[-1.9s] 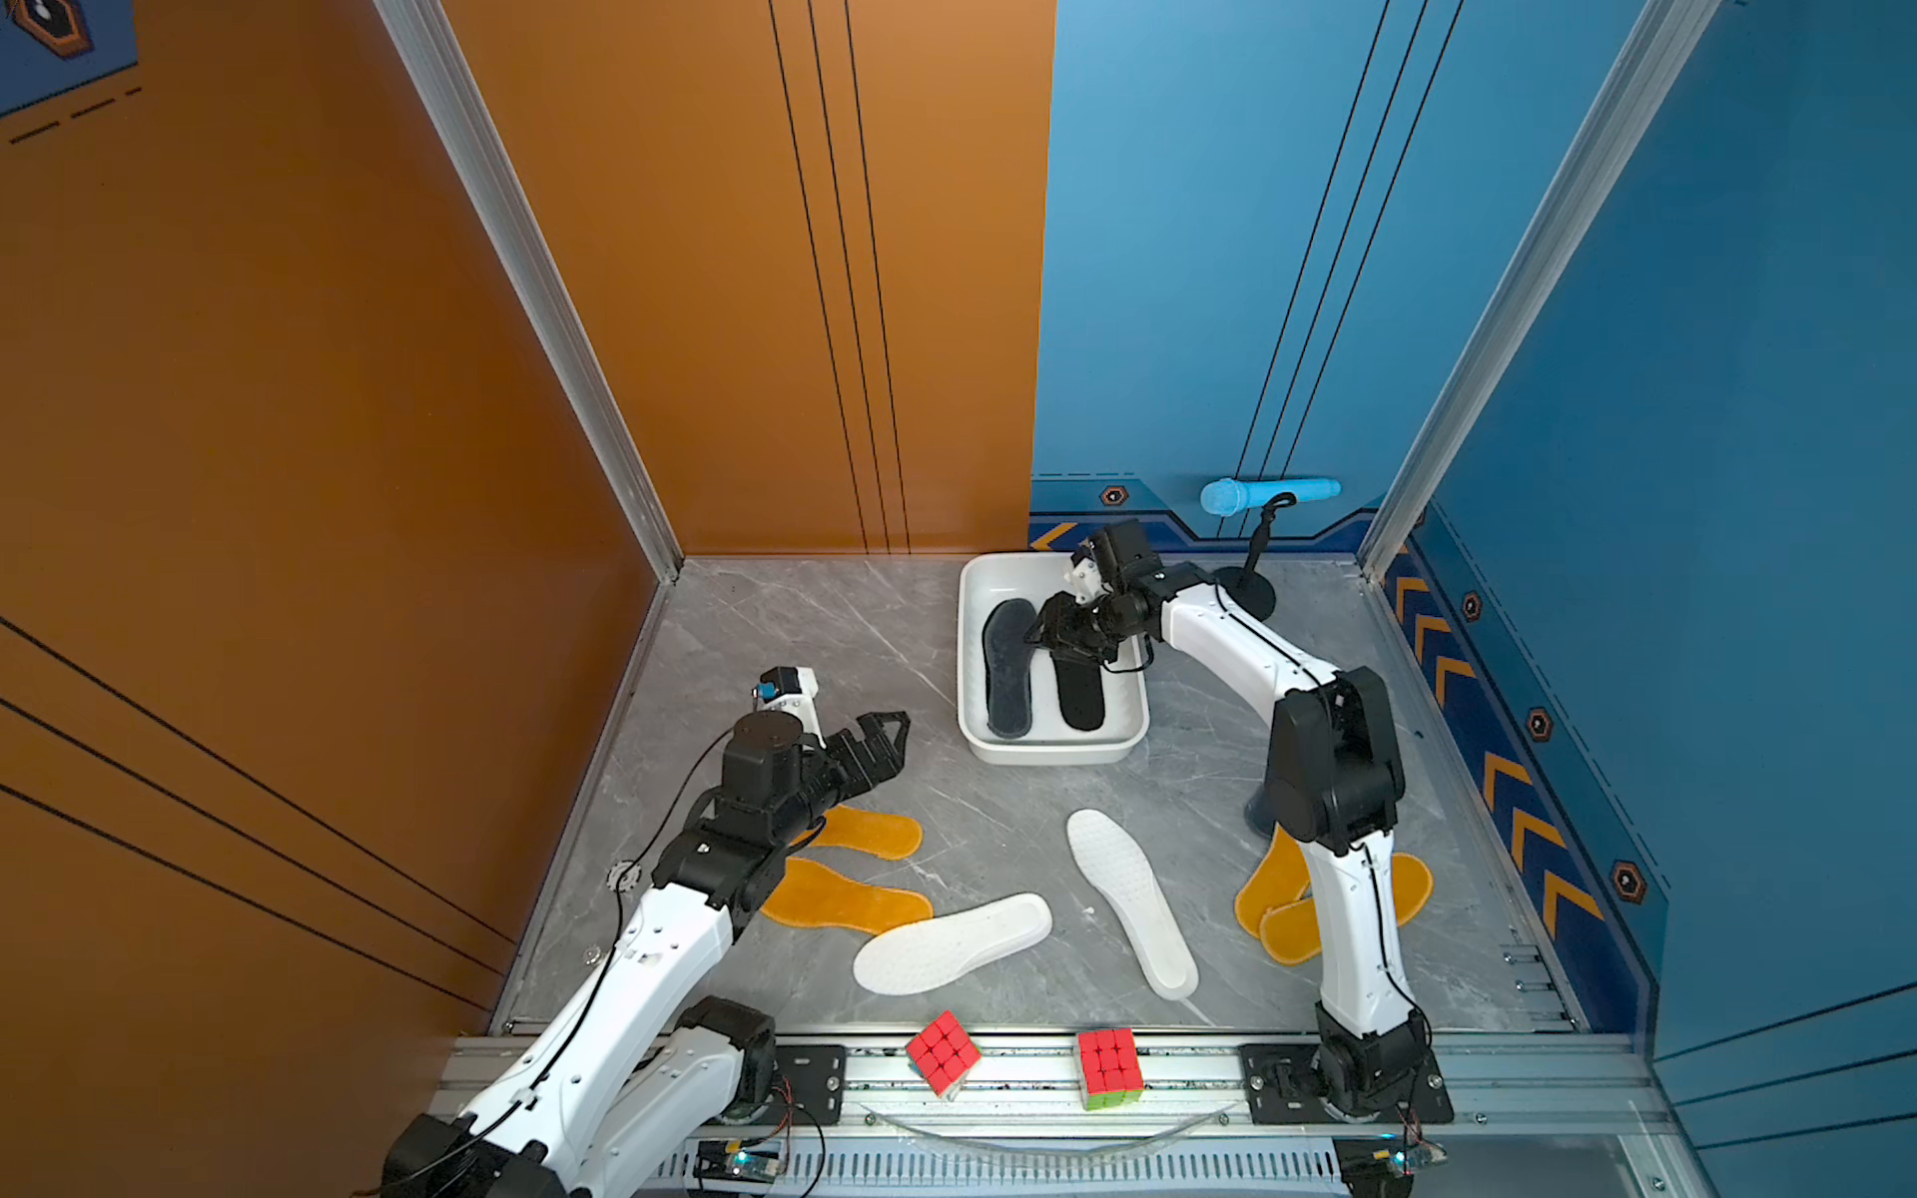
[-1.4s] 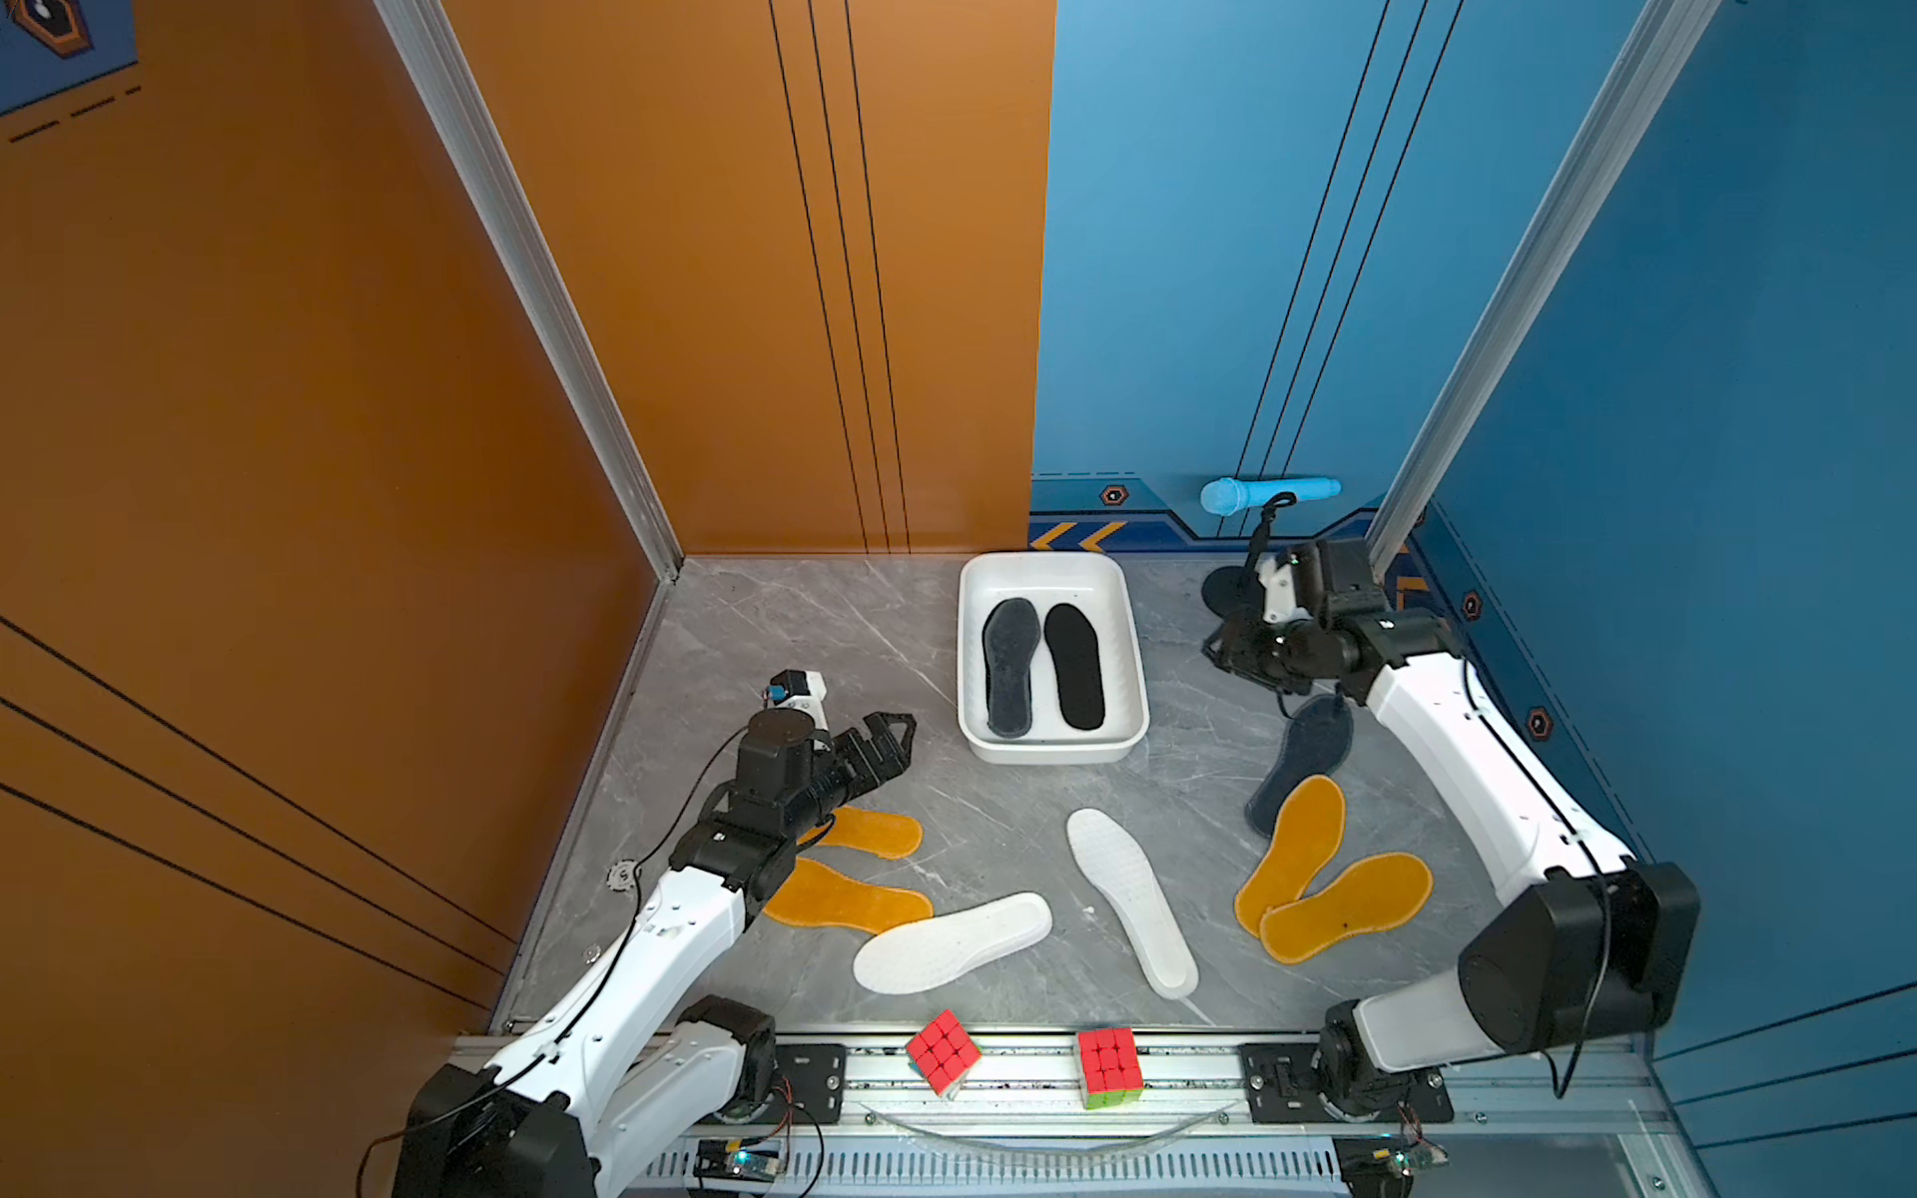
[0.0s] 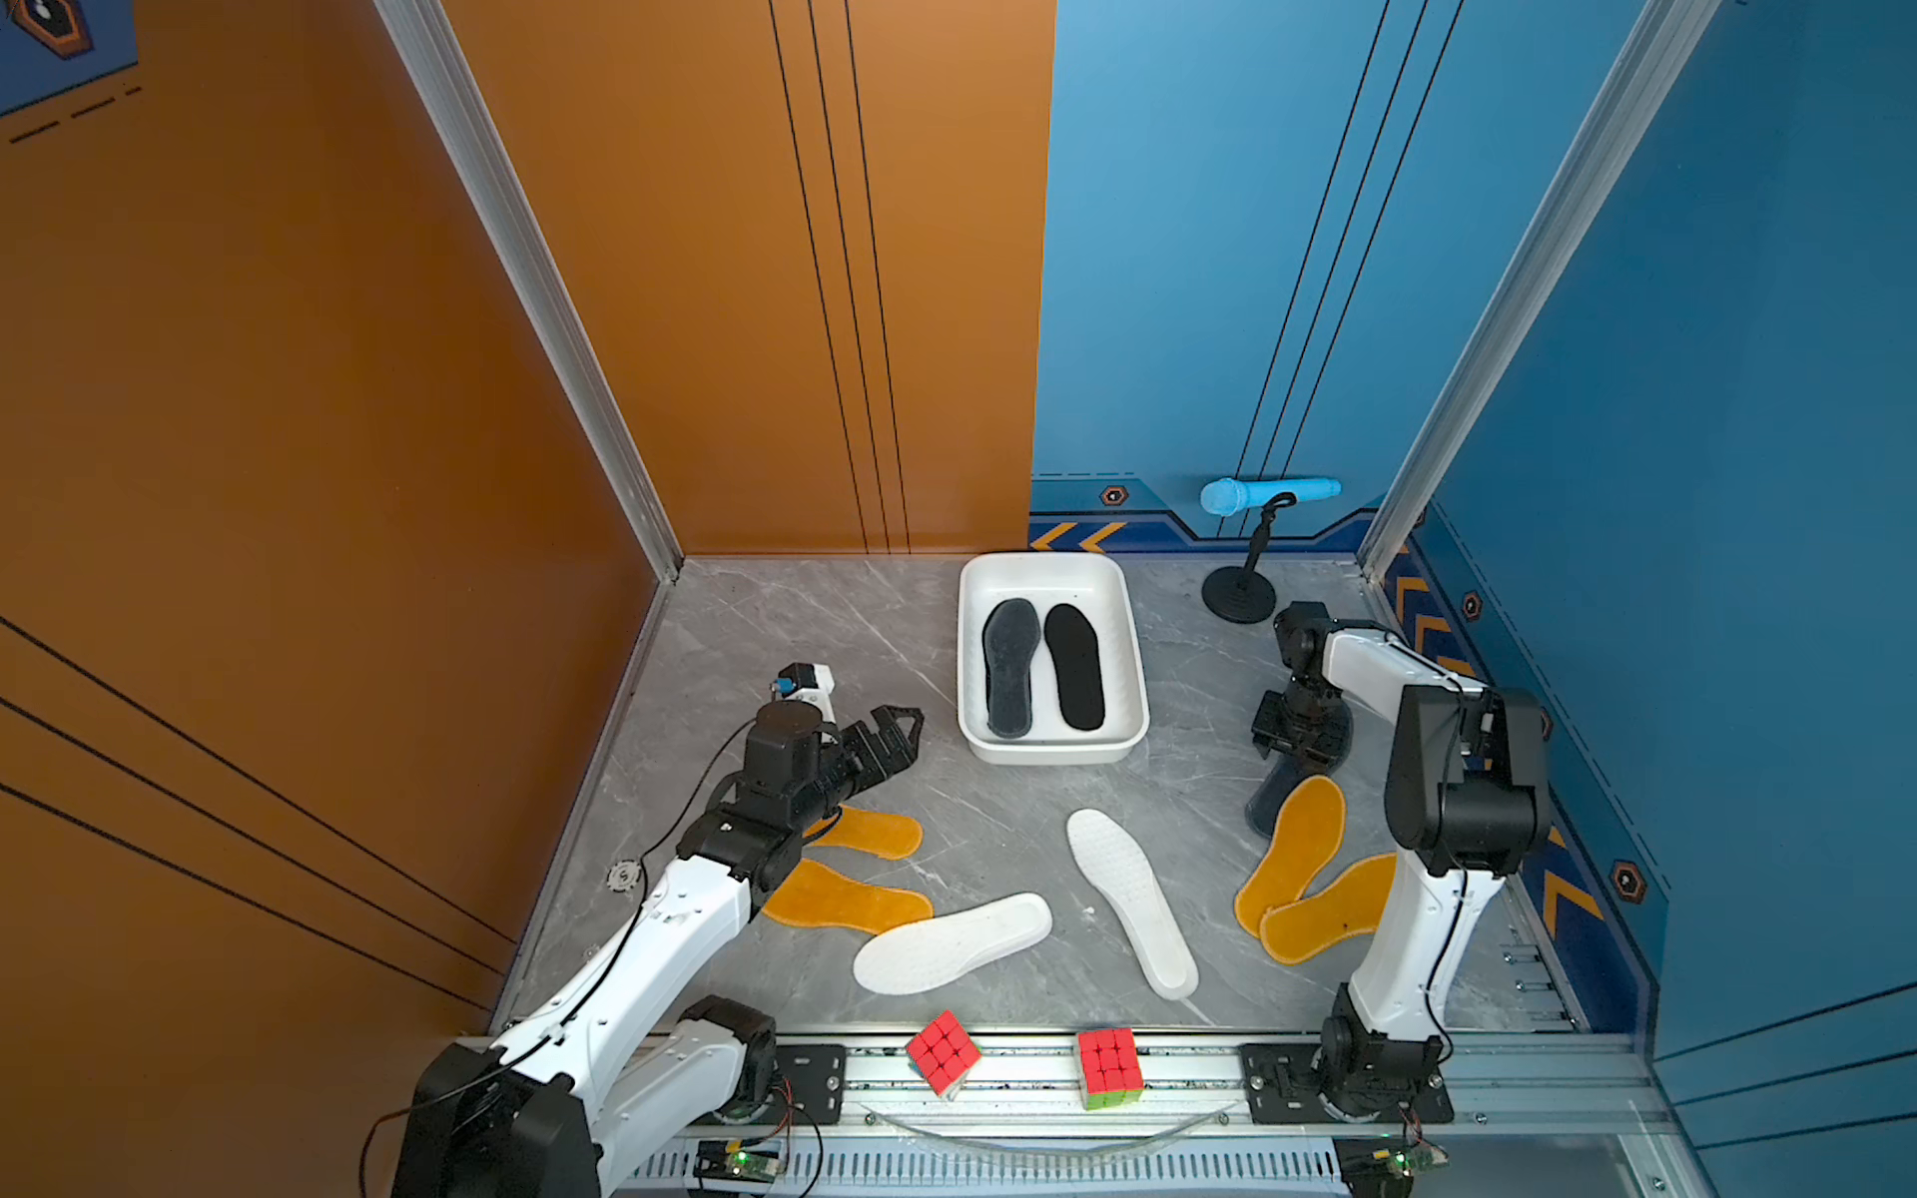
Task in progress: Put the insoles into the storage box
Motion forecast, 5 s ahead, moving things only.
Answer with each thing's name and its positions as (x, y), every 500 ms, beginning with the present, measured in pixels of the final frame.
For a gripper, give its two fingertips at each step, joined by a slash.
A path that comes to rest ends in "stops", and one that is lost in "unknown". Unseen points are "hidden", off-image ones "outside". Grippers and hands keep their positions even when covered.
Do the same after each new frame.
dark grey insole: (1300, 764) (1248, 754) (1225, 749) (1222, 749) (1215, 746) (1206, 739) (1218, 679) (1172, 622) (1097, 630) (1076, 649) (1078, 662)
small orange insole: (1291, 854) (1269, 846) (1257, 842) (1255, 842) (1255, 842) (1253, 837) (1250, 816) stops
robot's right gripper: (1268, 756)/(1301, 769) (1232, 750)/(1240, 752) (1225, 719)/(1239, 723) (1234, 735)/(1255, 744) (1229, 736)/(1251, 744) (1224, 731)/(1225, 732) (1232, 672)/(1233, 672) (1213, 617)/(1214, 617) (1104, 609)/(1105, 610) (1094, 647)/(1095, 647) (1094, 655)/(1095, 656)

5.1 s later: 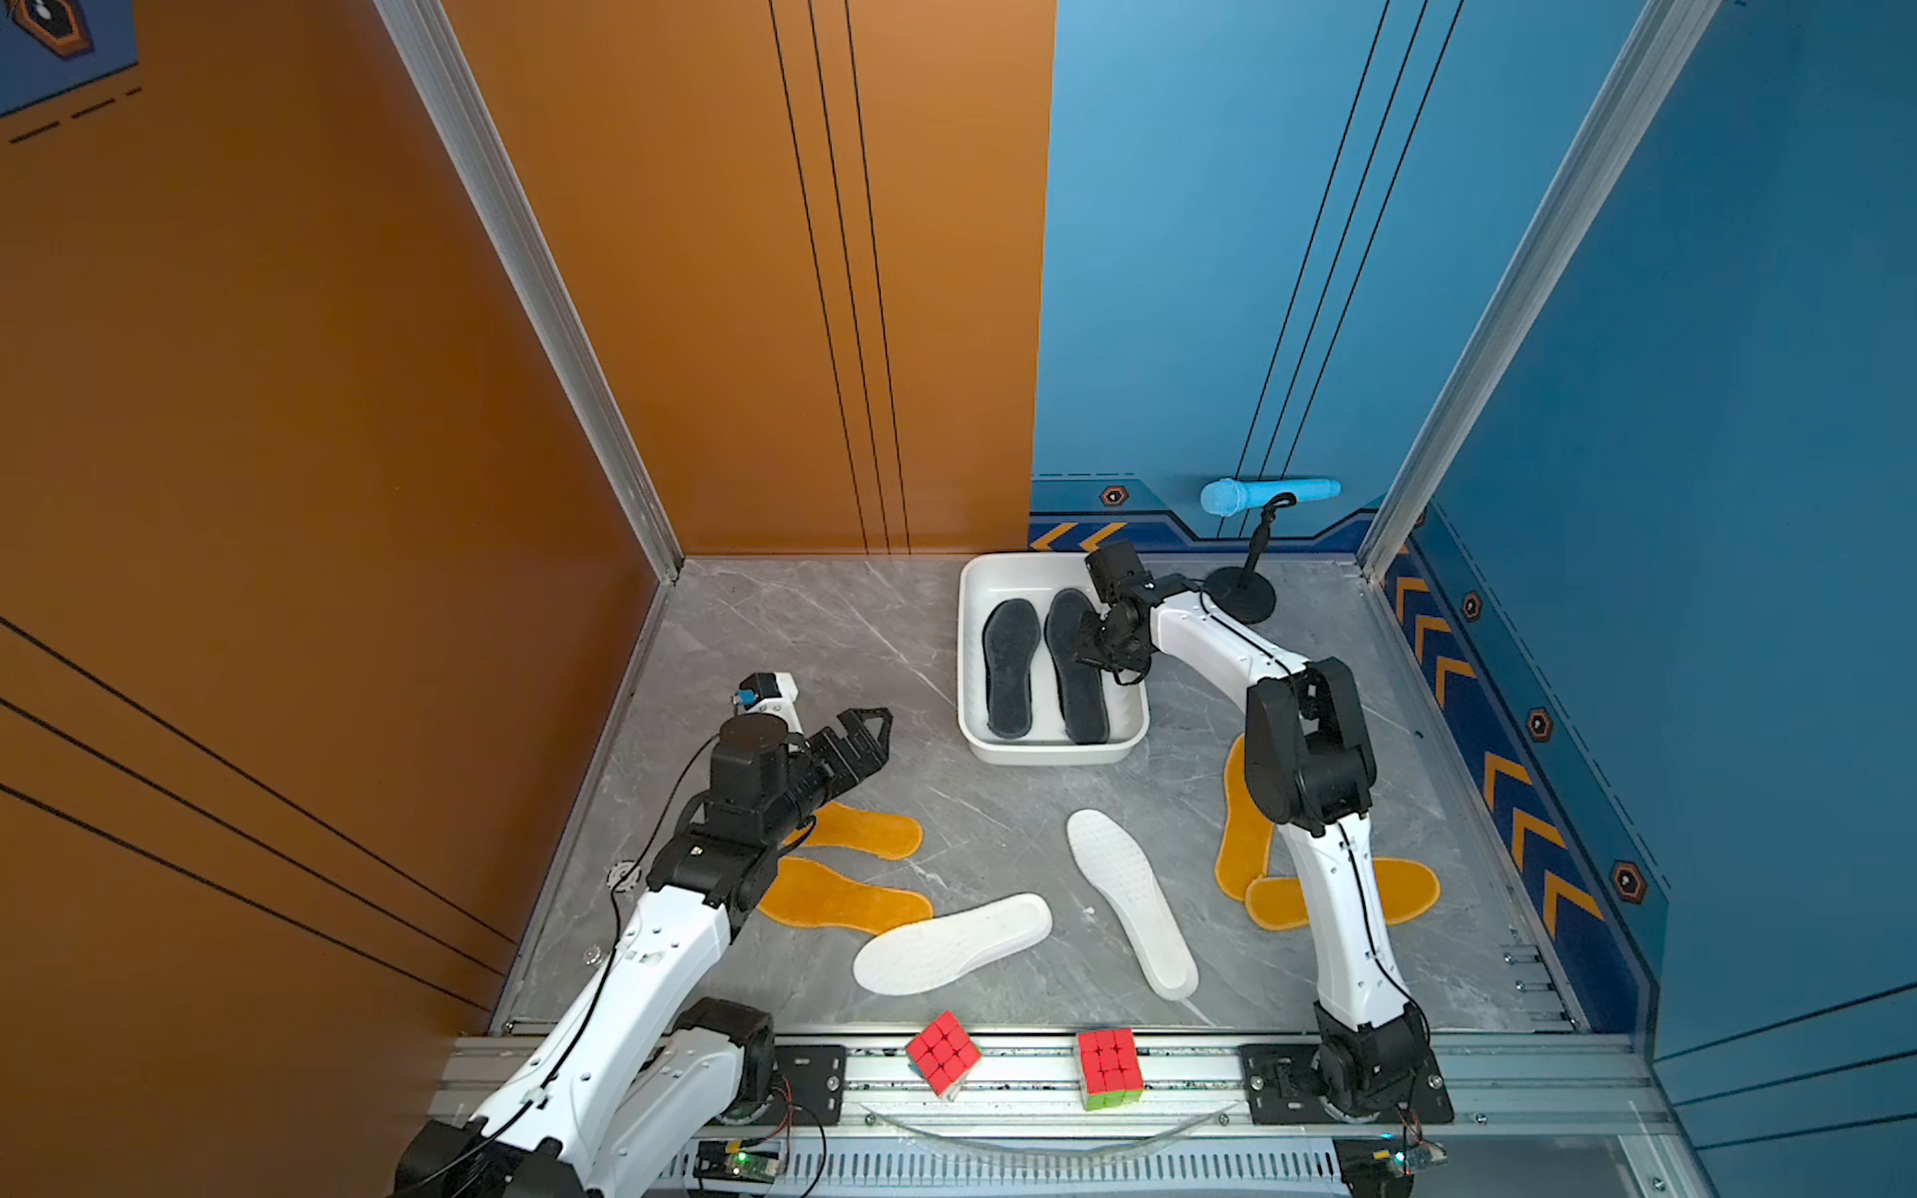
robot's left gripper: (835, 746)/(888, 714) (835, 747)/(888, 715) (834, 751)/(886, 716) (830, 759)/(880, 721) (829, 759)/(878, 721) (825, 761)/(874, 721) (823, 765)/(872, 724) (805, 791)/(845, 738) (773, 827)/(802, 764) (767, 846)/(792, 780) (784, 816)/(813, 756)
robot's right gripper: (1095, 658)/(1096, 658) (1092, 655)/(1107, 659) (1080, 631)/(1102, 636) (1070, 621)/(1086, 623) (1078, 644)/(1093, 646) (1042, 663)/(1057, 663) (1037, 675)/(1049, 675) (1011, 665)/(1026, 662) (899, 807)/(916, 796) (882, 843)/(899, 829) (881, 865)/(899, 850)

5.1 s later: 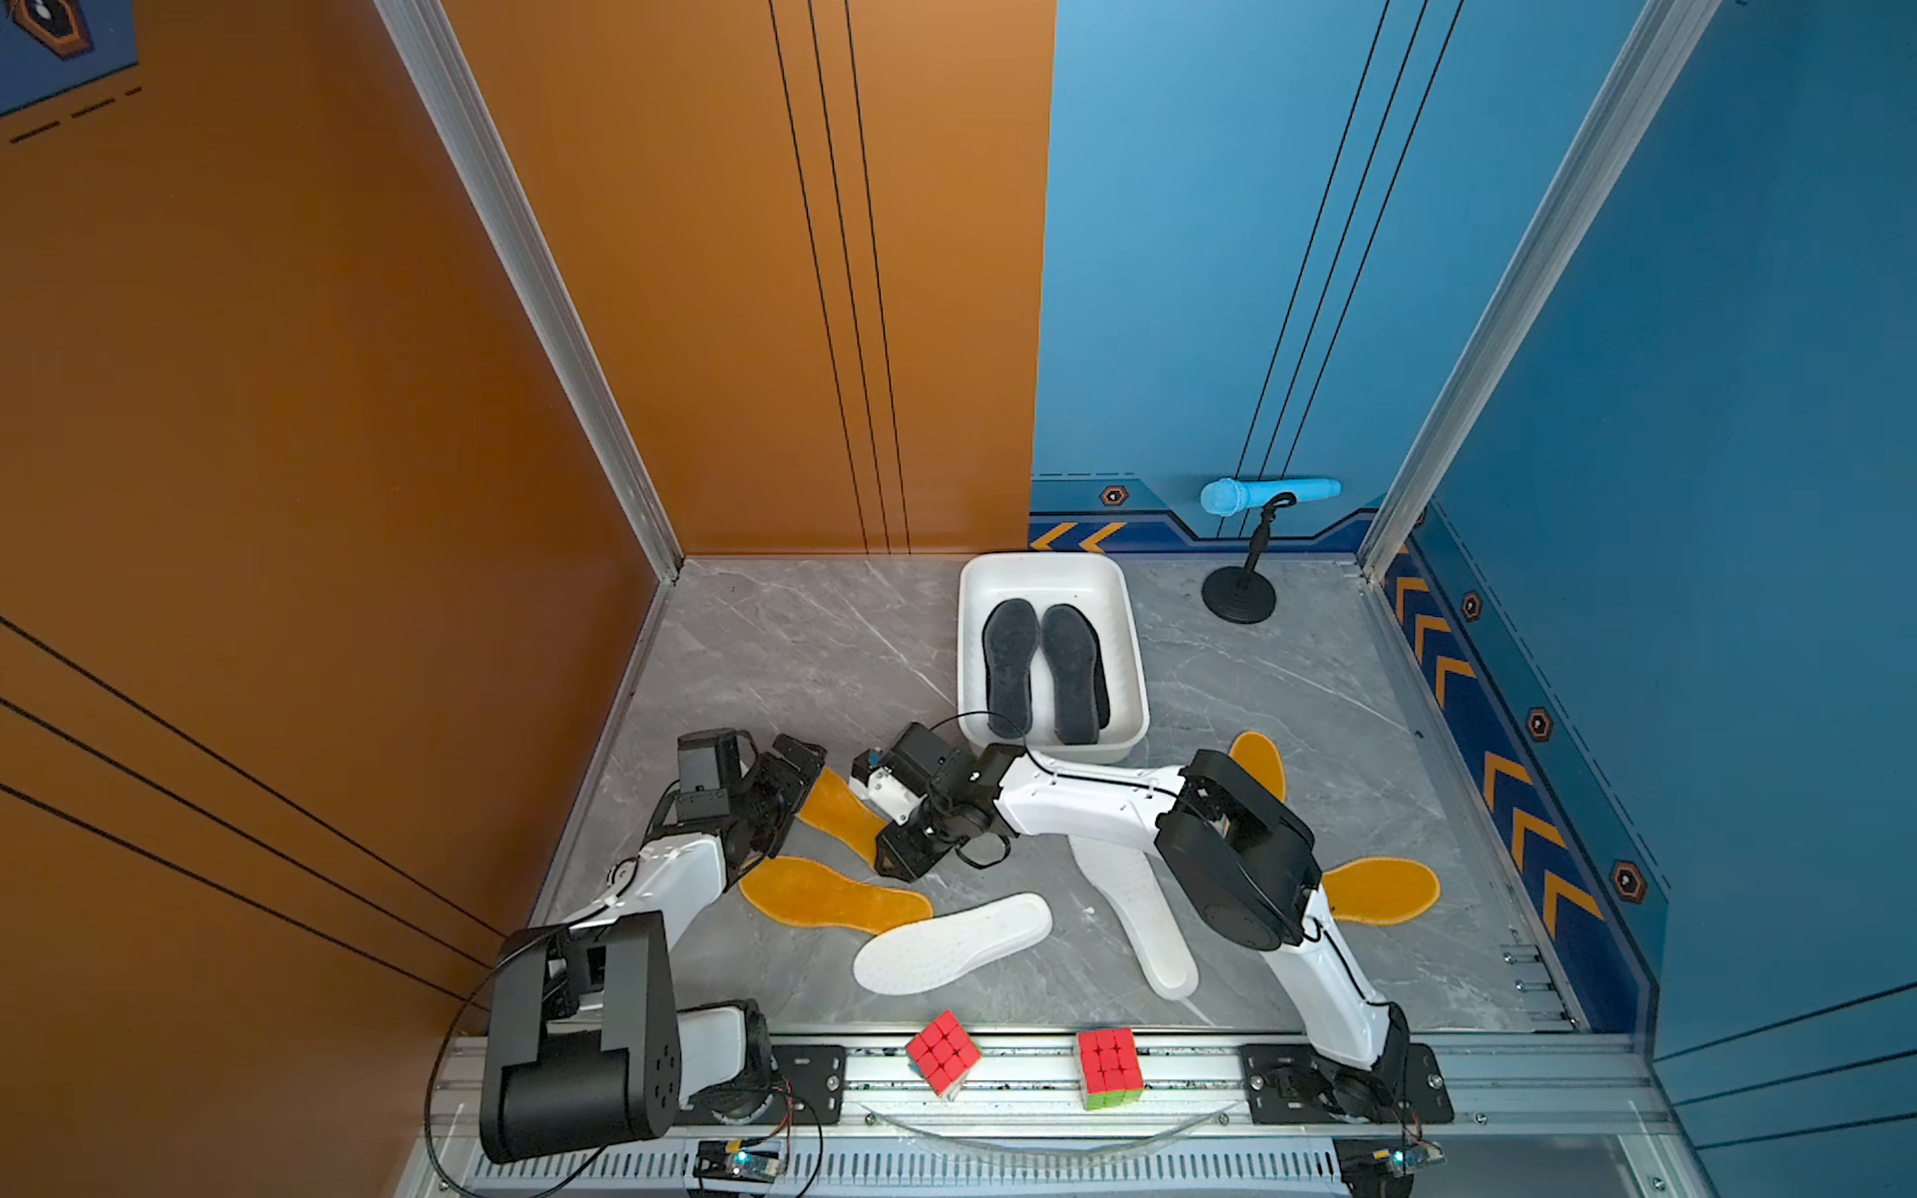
small orange insole: (854, 821) (857, 791) (862, 796) (868, 802) (872, 799) (873, 795) (870, 789) (876, 780) (882, 771) (898, 749) (957, 676)
robot's left gripper: (792, 809)/(822, 750) (801, 763)/(835, 709) (790, 772)/(825, 719) (818, 784)/(851, 730) (827, 786)/(858, 732) (831, 769)/(861, 716) (792, 754)/(820, 700) (785, 777)/(812, 720) stops
robot's right gripper: (880, 871)/(897, 856) (881, 820)/(900, 806) (878, 832)/(898, 817) (885, 854)/(905, 838) (874, 836)/(894, 821) (884, 797)/(903, 785) (899, 822)/(920, 808) (902, 821)/(918, 809) (910, 822)/(912, 820) (902, 761)/(904, 760) (933, 670)/(935, 669)

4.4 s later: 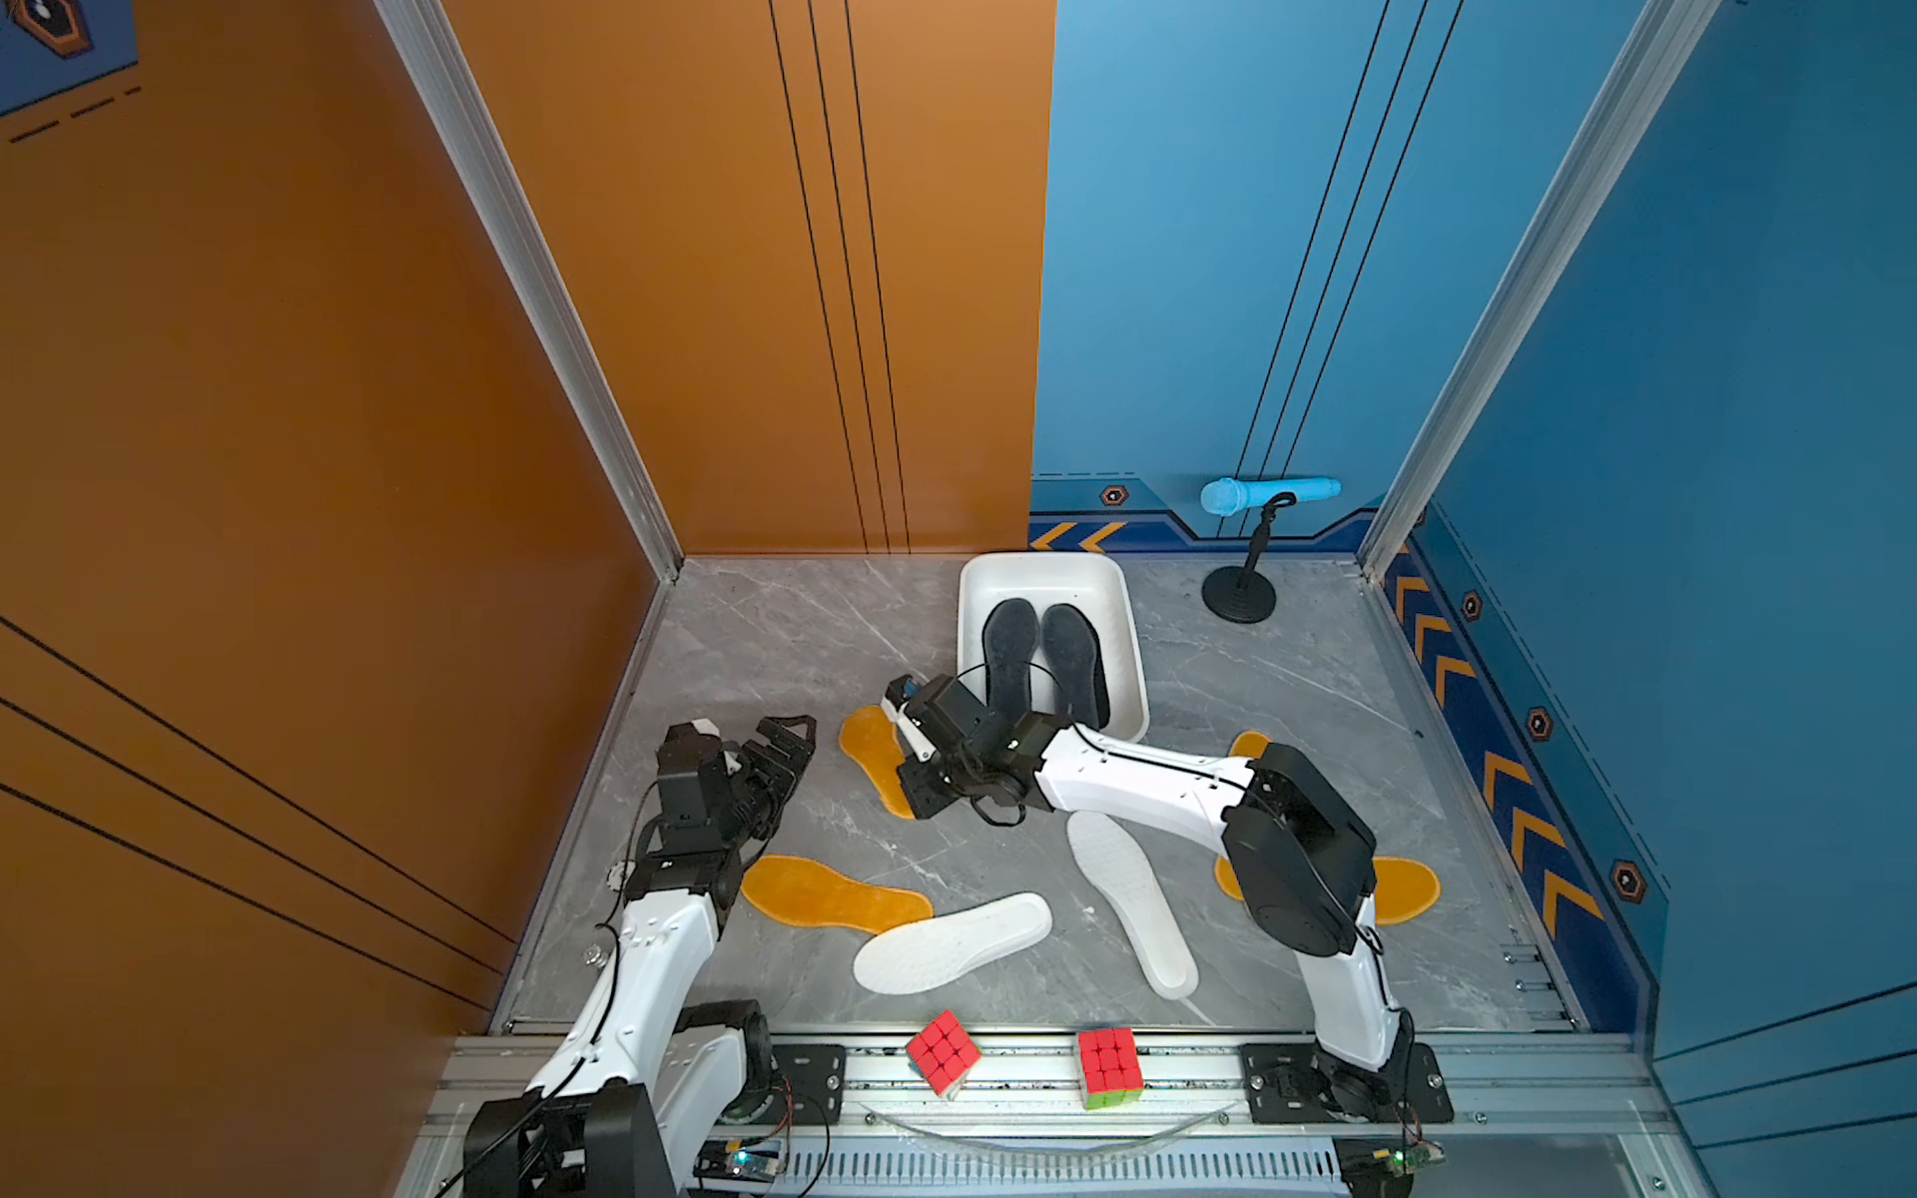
small orange insole: (887, 764) (945, 690) (1004, 617) (1015, 640) (1012, 656) stops
robot's right gripper: (906, 781)/(908, 780) (916, 693)/(918, 692) (1016, 627)/(1019, 626) (1025, 657)/(1027, 657) (1018, 675)/(1020, 675) (1017, 694)/(1025, 693) (1009, 696)/(1034, 695) (1007, 662)/(1048, 663) (1080, 660)/(1121, 663) (1262, 809)/(1311, 827) (1252, 833)/(1296, 853)

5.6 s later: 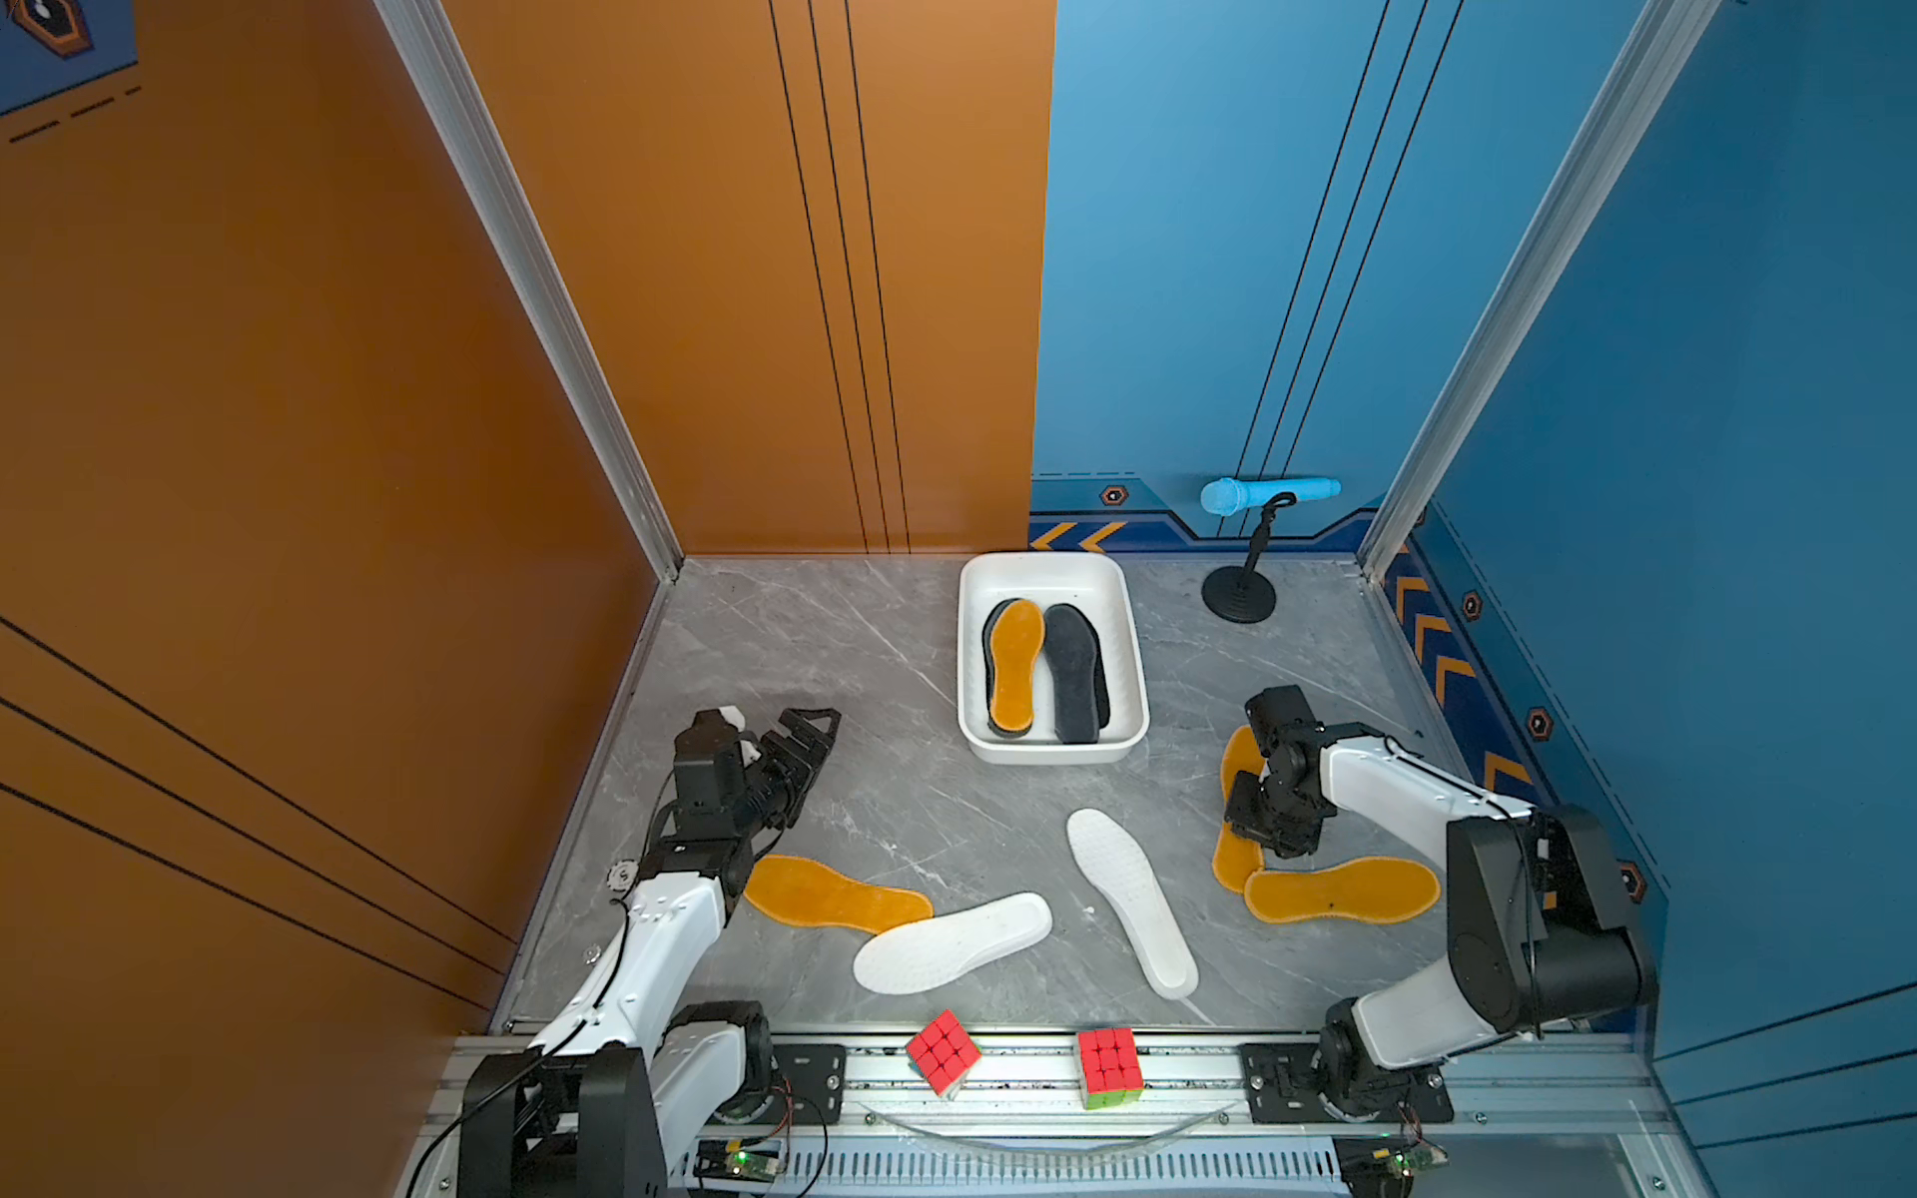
small orange insole: (1243, 806) (1248, 766) (1225, 702) (1126, 626) (1075, 651) stops
robot's left gripper: (811, 769)/(837, 714) (810, 770)/(836, 715) (809, 771)/(836, 716) (809, 771)/(836, 716) (805, 768)/(831, 714) (802, 771)/(828, 716) (802, 774)/(829, 718) (801, 774)/(827, 718) (799, 782)/(825, 725) (776, 806)/(800, 742) (746, 820)/(765, 753)
robot's right gripper: (1240, 834)/(1260, 842) (1246, 809)/(1249, 810) (1262, 748)/(1264, 749) (1156, 647)/(1158, 647) (1091, 678)/(1092, 678) (1092, 675)/(1093, 675) (1087, 675)/(1097, 675) (1078, 675)/(1103, 673) (1042, 645)/(1070, 637) (947, 796)/(969, 769) (885, 891)/(904, 857)

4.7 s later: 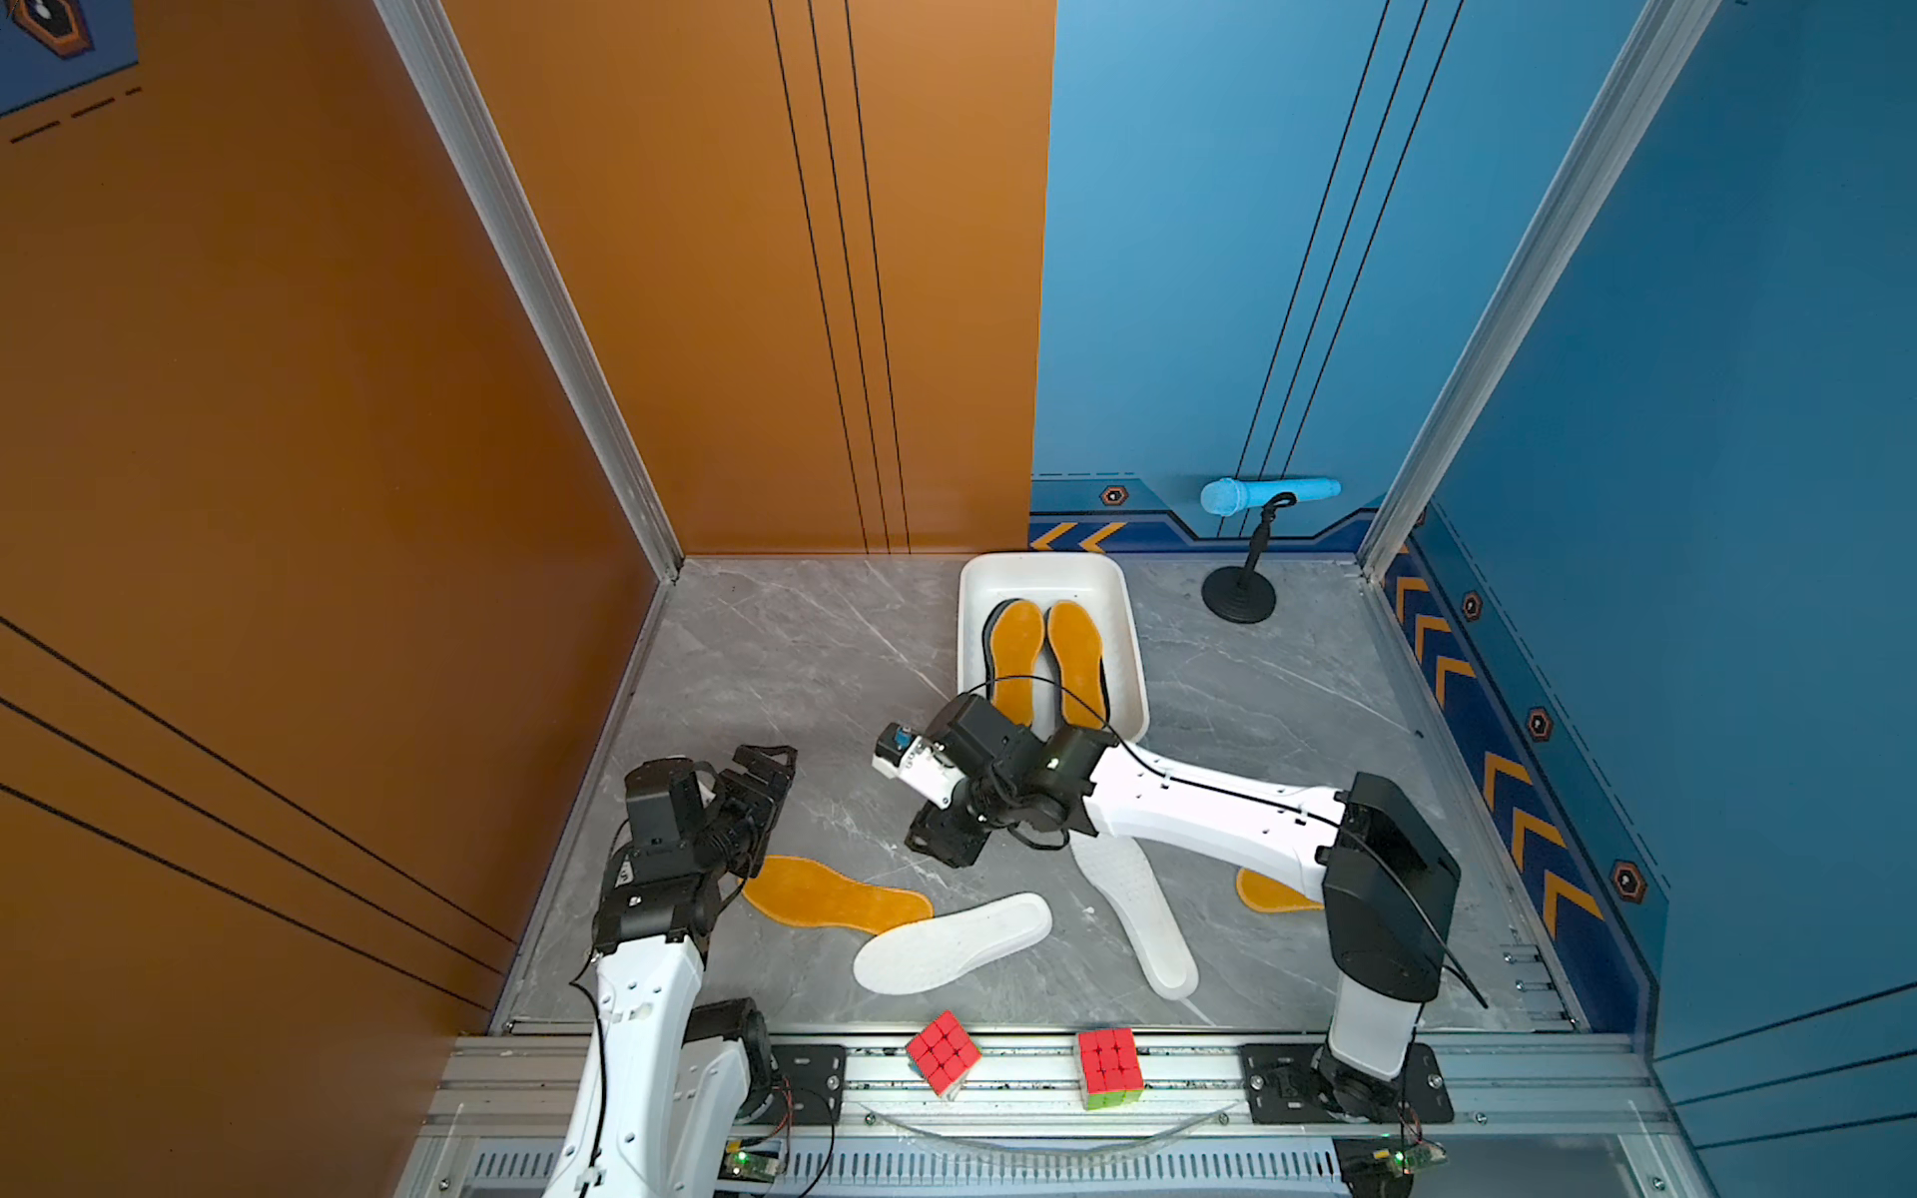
large orange insole: (833, 896) (833, 896) (847, 866) (867, 848) (872, 845) (872, 845) (874, 845) (875, 845) (877, 843) (884, 838) (885, 808)
robot's right gripper: (910, 845)/(930, 814) (889, 905)/(907, 873) (900, 880)/(914, 858) (922, 857)/(938, 836) (881, 830)/(898, 803) (891, 857)/(907, 831) (892, 856)/(908, 830) (896, 836)/(913, 810) (906, 861)/(921, 836) (907, 859)/(911, 853) (912, 844)/(914, 841)

